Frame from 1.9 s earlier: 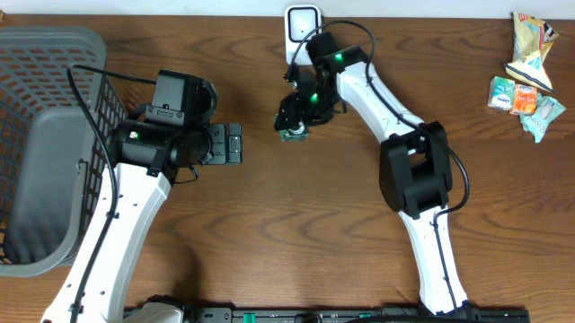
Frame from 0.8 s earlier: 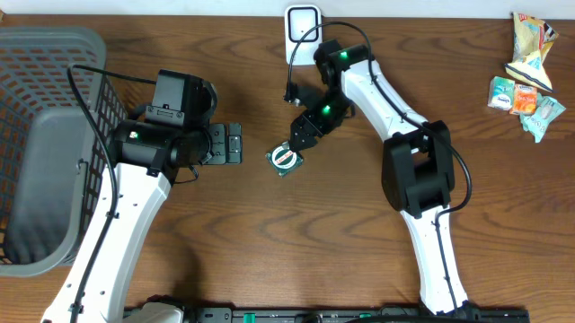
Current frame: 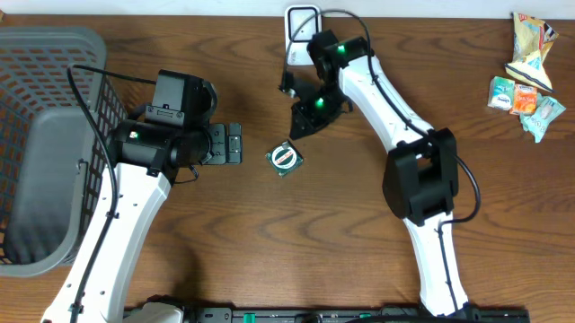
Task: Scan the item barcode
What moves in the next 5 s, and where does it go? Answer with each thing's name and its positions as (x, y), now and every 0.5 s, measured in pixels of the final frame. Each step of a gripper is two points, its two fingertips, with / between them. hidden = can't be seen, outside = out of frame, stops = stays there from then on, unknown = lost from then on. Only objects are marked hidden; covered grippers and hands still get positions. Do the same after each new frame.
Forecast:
small dark green box with round white label: (284, 159) (285, 159) (300, 150) (318, 138) (321, 138) (326, 135) (326, 129) (325, 125) (325, 125) (325, 125) (325, 135)
robot's right gripper: (292, 136)/(292, 136) (259, 171)/(259, 171) (295, 168)/(295, 168) (323, 135)/(329, 133) (314, 151)/(315, 151) (326, 147)/(328, 147) (326, 132)/(341, 131) (305, 117)/(339, 111) (309, 131)/(344, 121) (315, 130)/(338, 123) (312, 138)/(332, 133)

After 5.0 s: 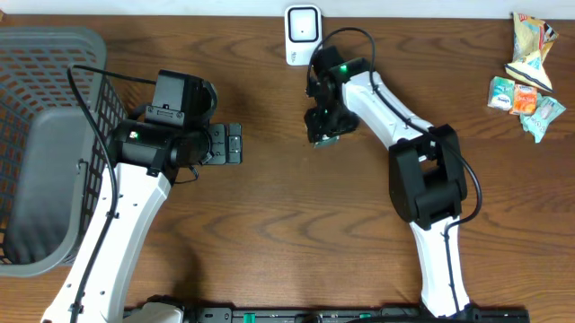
small dark green box with round white label: (325, 135) (270, 147) (270, 147) (270, 147) (270, 147) hidden hidden (299, 132) (299, 132) (299, 133) (301, 118)
robot's right gripper: (312, 138)/(332, 133) (281, 124)/(290, 122) (280, 130)/(296, 124) (257, 157)/(283, 141) (263, 158)/(288, 143) (286, 148)/(308, 136) (290, 150)/(316, 138) (289, 138)/(317, 122) (291, 140)/(312, 128) (290, 142)/(308, 136) (300, 123)/(309, 124)

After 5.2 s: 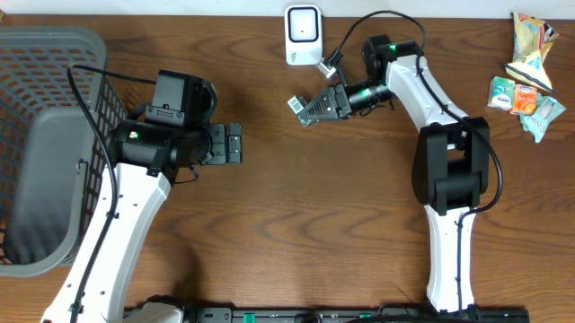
small dark green box with round white label: (302, 110) (299, 106) (299, 106) (303, 122) (313, 162) (314, 166) stops
robot's right gripper: (301, 115)/(306, 116) (301, 110)/(303, 111) (301, 110)/(302, 110) (301, 112)/(304, 112) (305, 131)/(318, 128) (300, 149)/(325, 142) (304, 153)/(340, 143) (294, 166)/(332, 154) (301, 172)/(329, 165) (302, 175)/(328, 168) (300, 170)/(325, 166)

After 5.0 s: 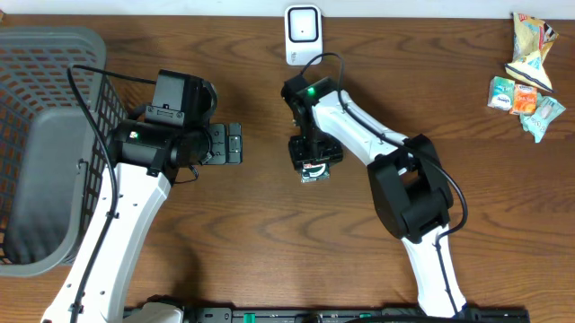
small dark green box with round white label: (314, 167) hidden hidden (293, 75) (293, 75) hidden hidden hidden hidden hidden hidden
robot's right gripper: (300, 170)/(325, 166) (302, 169)/(324, 165) (284, 113)/(305, 108) (285, 36)/(309, 32) (280, 45)/(310, 39) (278, 78)/(307, 74) (282, 79)/(303, 76) (283, 78)/(300, 76) (276, 21)/(297, 19) outside outside

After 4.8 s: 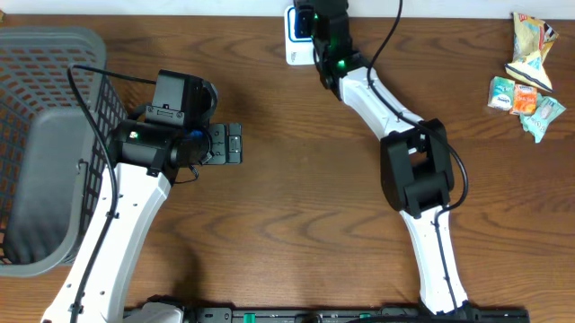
robot's right gripper: outside outside outside (481, 29)/(502, 36) (526, 56)/(568, 76) (500, 53)/(536, 76) (454, 41)/(492, 62) (394, 59)/(441, 67) (392, 71)/(441, 77) (396, 107)/(446, 109) (391, 119)/(439, 120)

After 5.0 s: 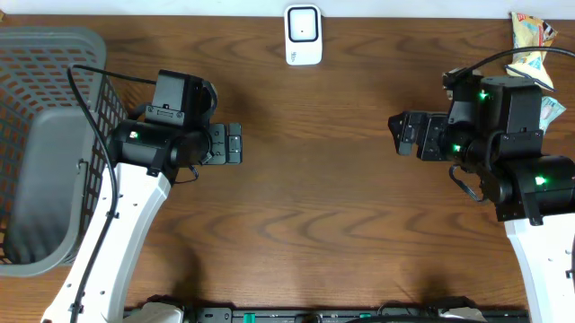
robot's right gripper: (391, 119)/(439, 120) (393, 120)/(441, 123) (414, 156)/(465, 156) (413, 162)/(463, 163) (409, 185)/(457, 187) (407, 229)/(455, 234) (408, 207)/(455, 211) (402, 193)/(448, 190) (403, 183)/(450, 174) stops

